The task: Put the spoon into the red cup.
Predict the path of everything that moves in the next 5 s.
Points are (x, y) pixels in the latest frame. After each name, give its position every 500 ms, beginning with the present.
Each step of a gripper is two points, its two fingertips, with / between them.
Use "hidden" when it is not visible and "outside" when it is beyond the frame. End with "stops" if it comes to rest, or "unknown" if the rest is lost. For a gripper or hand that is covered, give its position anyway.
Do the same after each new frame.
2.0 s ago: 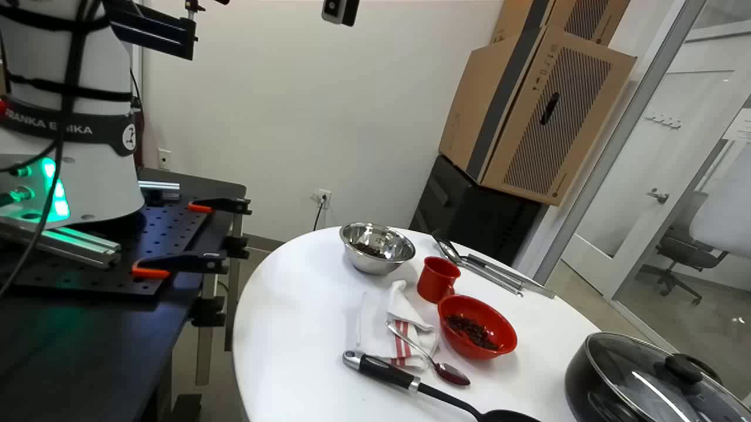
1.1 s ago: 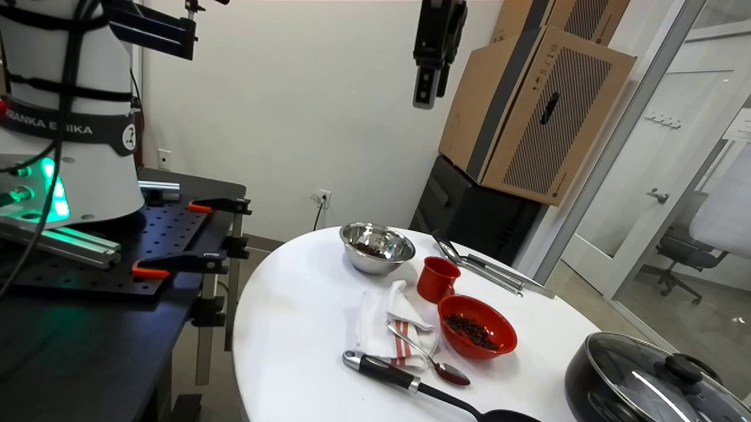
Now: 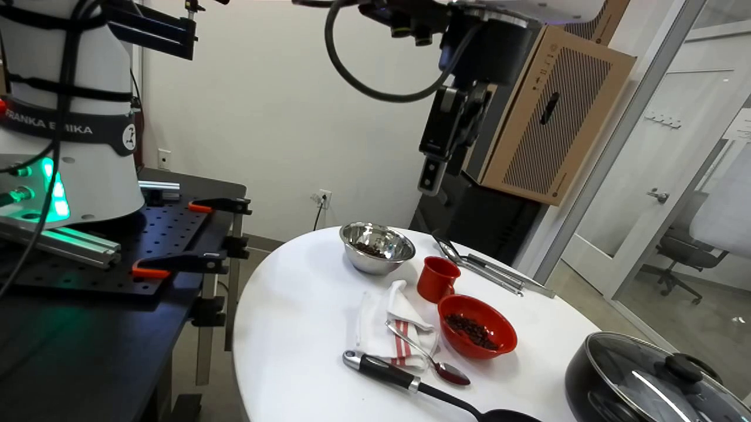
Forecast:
gripper: (429, 194)/(451, 177) (395, 258)/(419, 237) (380, 295)/(404, 272) (380, 323)/(403, 299) (379, 323)/(402, 299) (363, 327)/(385, 303) (371, 337)/(391, 312) (378, 344)/(396, 318) (384, 350)/(402, 326) (391, 347)/(398, 337) (395, 345)/(398, 341)

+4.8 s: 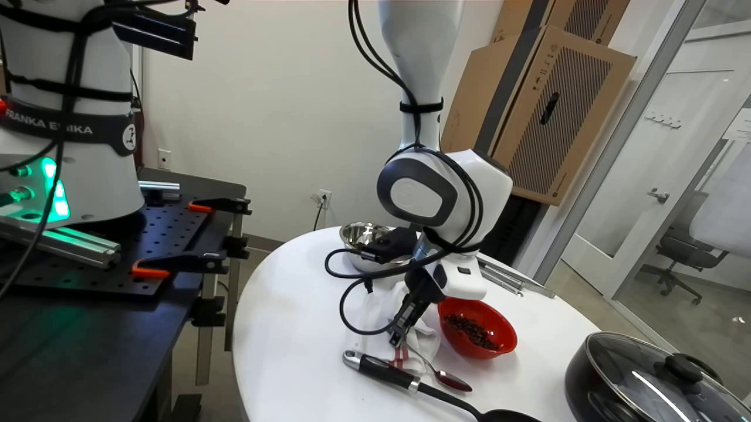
metal spoon: (433, 365) (454, 359) (460, 320) (458, 278) (454, 260) (448, 254) (439, 244) (433, 245) (428, 257) (429, 259) (428, 264)
gripper: (394, 345)/(397, 340) (409, 342)/(412, 337) (426, 315)/(428, 310) (425, 273)/(424, 269) (430, 261)/(427, 258) (419, 257)/(416, 253) (422, 228)/(417, 225) (420, 237)/(416, 233) (419, 250)/(414, 246) stops

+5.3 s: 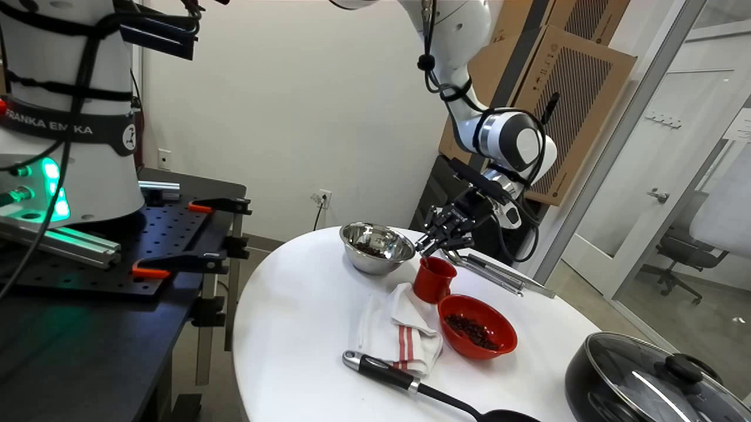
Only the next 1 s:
gripper: (421, 257)/(417, 253) (428, 260)/(413, 243) (445, 254)/(424, 228)

